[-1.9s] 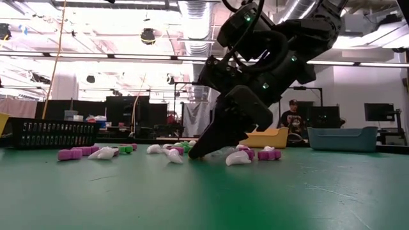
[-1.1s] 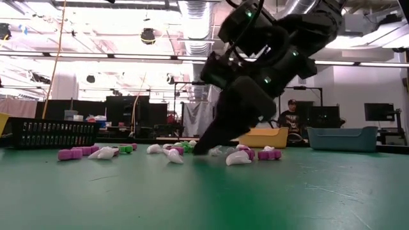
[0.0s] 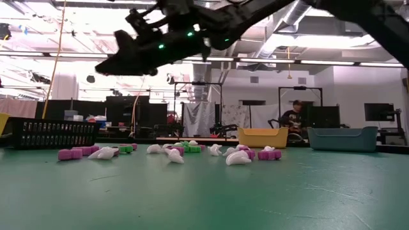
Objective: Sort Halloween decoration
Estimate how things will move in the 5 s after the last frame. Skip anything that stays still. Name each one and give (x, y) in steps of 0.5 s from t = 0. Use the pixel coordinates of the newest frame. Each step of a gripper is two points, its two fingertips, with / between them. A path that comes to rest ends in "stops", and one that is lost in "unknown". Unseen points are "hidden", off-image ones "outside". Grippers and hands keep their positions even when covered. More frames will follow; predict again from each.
small orange toy: (104, 71) (73, 79) (76, 85) (77, 90) hidden hidden hidden hidden hidden hidden hidden
robot's left gripper: (115, 3)/outside (114, 3)/outside (114, 3)/outside (114, 2)/outside (114, 2)/outside outside outside outside outside outside outside
robot's right gripper: (102, 70)/(105, 72) (72, 76)/(76, 77) (72, 86)/(76, 87) (77, 87)/(81, 88) (75, 91)/(84, 95) (113, 52)/(118, 56) (205, 30)/(204, 35) (262, 24)/(261, 30) (260, 62)/(260, 68) (266, 115)/(264, 120) (270, 147)/(263, 150)

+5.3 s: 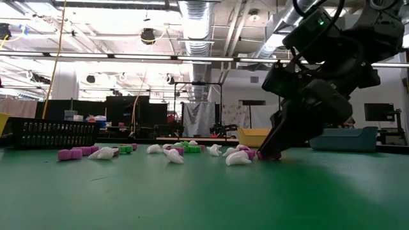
purple toy: (269, 155) (270, 154) (235, 121) (200, 88) (142, 104) (78, 132) (40, 149) stops
robot's right gripper: (266, 154)/(260, 155) (265, 157)/(264, 157) (254, 135)/(254, 135) (197, 83)/(197, 84) (114, 67)/(114, 67) (73, 50)/(73, 50) (81, 74)/(85, 77) (57, 100)/(72, 104) (38, 115)/(55, 118) (51, 141)/(65, 140) (119, 56)/(121, 61)

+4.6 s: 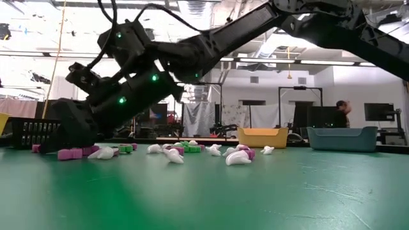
purple toy: (40, 149) (40, 149) (40, 149) (40, 149) (40, 149) (40, 149) (64, 145) (70, 145) stops
robot's left gripper: outside outside (137, 16)/(137, 16) (90, 76)/(90, 76) (44, 112)/(44, 112) (15, 133)/(15, 133) (85, 138)/(85, 138) (133, 75)/(133, 75) (83, 114)/(83, 114) (70, 125)/(70, 125) (56, 133)/(56, 133)
robot's right gripper: (57, 145)/(70, 144) (153, 36)/(153, 41) outside outside outside outside outside outside outside outside outside

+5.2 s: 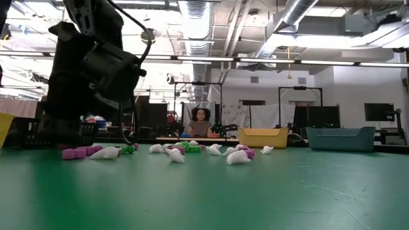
purple toy: (68, 146) (90, 146) (96, 146) (96, 146) (96, 146) (96, 146) (95, 146) (95, 146) (43, 85) hidden hidden
robot's left gripper: (57, 143)/(57, 143) (140, 109)/(140, 109) (135, 12)/(135, 12) outside (120, 1)/outside (119, 1)/outside (118, 0)/outside outside outside stops
robot's right gripper: outside outside outside (131, 58)/(134, 65) (86, 113)/(95, 117) (99, 142)/(106, 142) (106, 157)/(109, 156) (103, 143)/(103, 143) (59, 82)/(59, 82) (1, 20)/(1, 20) outside

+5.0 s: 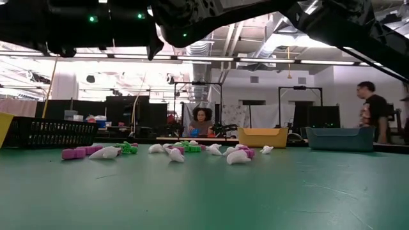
purple toy: (131, 146) (131, 146) (131, 146) (131, 146) (131, 146) (131, 146) (135, 146) (135, 146) (83, 93) (32, 31) hidden
robot's right gripper: outside outside (8, 60)/(18, 67) (130, 90)/(132, 93) (132, 126)/(133, 128) (122, 138)/(125, 138) (135, 155)/(138, 154) (131, 144)/(131, 144) (80, 86)/(81, 86) (29, 15)/(30, 15) outside

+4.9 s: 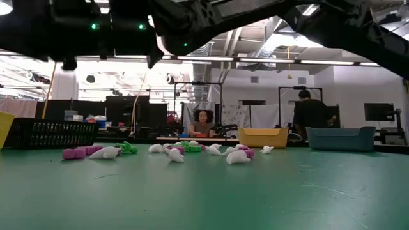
robot's right gripper: outside outside outside outside outside (8, 35)/(15, 43) (118, 90)/(117, 92) (97, 111)/(94, 111) (95, 136)/(92, 135) (102, 142)/(99, 141) (109, 159)/(107, 156)

